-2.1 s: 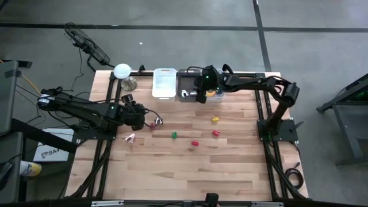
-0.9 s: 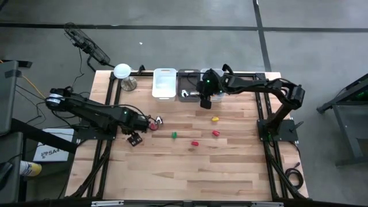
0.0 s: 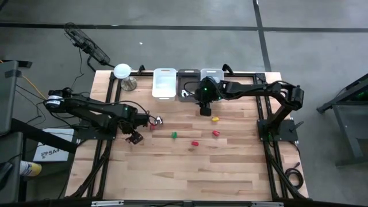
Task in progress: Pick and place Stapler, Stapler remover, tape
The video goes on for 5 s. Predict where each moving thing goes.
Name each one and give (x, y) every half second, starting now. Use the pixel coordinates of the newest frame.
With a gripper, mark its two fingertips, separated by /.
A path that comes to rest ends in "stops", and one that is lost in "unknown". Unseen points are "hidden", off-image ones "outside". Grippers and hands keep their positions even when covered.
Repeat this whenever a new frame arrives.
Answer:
pink staple remover: (131, 138) (131, 138) hidden hidden hidden hidden hidden (177, 106) stops
robot's left gripper: (128, 133)/(133, 140) (128, 136)/(133, 143) (128, 139)/(131, 143) (129, 138)/(130, 141) (144, 122)/(145, 124) (164, 108)/(163, 111) (172, 103)/(172, 106) (174, 103)/(174, 106) stops
robot's right gripper: (196, 104)/(196, 99) (197, 105)/(197, 100) (198, 105)/(198, 100) (198, 105)/(198, 100) (197, 106)/(197, 101) (187, 109)/(186, 104) (182, 111)/(181, 106) (179, 112)/(177, 102) (176, 111)/(175, 103) stops

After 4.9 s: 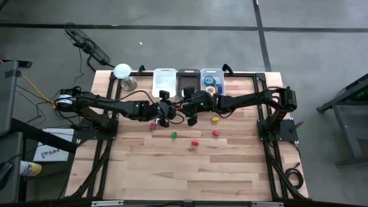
robot's left gripper: (176, 103)/(176, 106) (176, 103)/(176, 106) (176, 103)/(176, 106) (176, 103)/(176, 106) (176, 103)/(176, 106) (176, 102)/(176, 106) (176, 101)/(175, 105) (170, 95)/(170, 99) (157, 89)/(157, 94) (149, 95)/(150, 100) (147, 96)/(148, 100)
robot's right gripper: (176, 109)/(176, 104) (176, 108)/(176, 104) (176, 108)/(175, 103) (175, 109)/(175, 104) (176, 108)/(176, 104) (176, 107)/(176, 104) (179, 104)/(179, 101) (184, 95)/(184, 92) (188, 85)/(189, 82) (188, 86)/(189, 84) (189, 87)/(191, 81)

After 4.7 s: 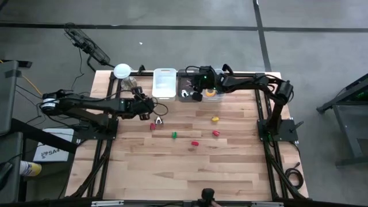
robot's right gripper: (189, 85)/(190, 82) (190, 86)/(192, 80) (207, 97)/(208, 91) (215, 113)/(215, 107) (215, 119)/(216, 113) (215, 121)/(215, 114) (217, 124)/(217, 116) (218, 123)/(217, 116) (219, 124)/(218, 117) (219, 122)/(219, 118) (219, 121)/(219, 120)

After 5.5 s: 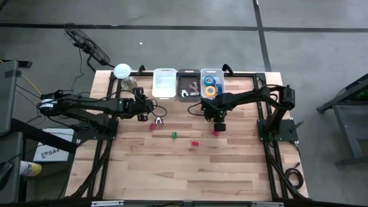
robot's left gripper: (148, 97)/(148, 101) (149, 98)/(150, 102) (161, 99)/(162, 104) (170, 101)/(170, 106) (172, 100)/(172, 106) (173, 100)/(174, 105) stops
robot's right gripper: (217, 120)/(216, 118) (201, 116)/(201, 114) (183, 109)/(183, 107) (177, 107)/(177, 105) (175, 106)/(175, 104) stops

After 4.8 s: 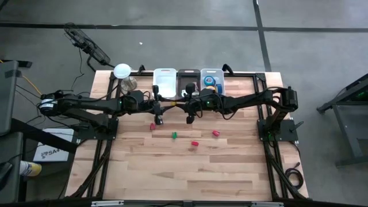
yellow mini stapler: (173, 103) (173, 103) (172, 101) (167, 94) (163, 88) hidden hidden (163, 90) (161, 92) stops
robot's left gripper: (175, 101)/(175, 106) (175, 102)/(175, 104) (174, 101)/(174, 103) (167, 92)/(167, 94) (162, 84)/(162, 85) (160, 79)/(161, 80) (164, 81)/(165, 83) (164, 88)/(164, 90) (161, 93)/(160, 95) stops
robot's right gripper: (173, 103)/(173, 101) (173, 103)/(173, 101) (174, 101)/(175, 97) (182, 94)/(183, 90) (184, 92)/(185, 88) stops

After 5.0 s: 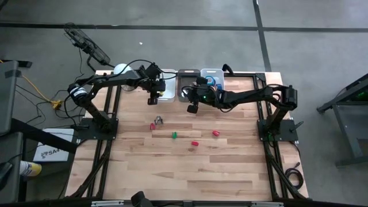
robot's left gripper: (162, 92)/(162, 96) (163, 91)/(163, 95) (163, 89)/(162, 96) (156, 93)/(155, 100) (151, 107)/(152, 115) (146, 119)/(148, 127) (151, 115)/(155, 121) (153, 108)/(158, 113) (153, 113)/(161, 119) (157, 115)/(165, 120) (163, 115)/(171, 120)
robot's right gripper: (185, 93)/(186, 89) (185, 93)/(186, 89) (185, 93)/(186, 89) (186, 93)/(187, 89) (191, 93)/(193, 90) (196, 101)/(197, 97) (201, 116)/(201, 112) (201, 121)/(201, 117) stops

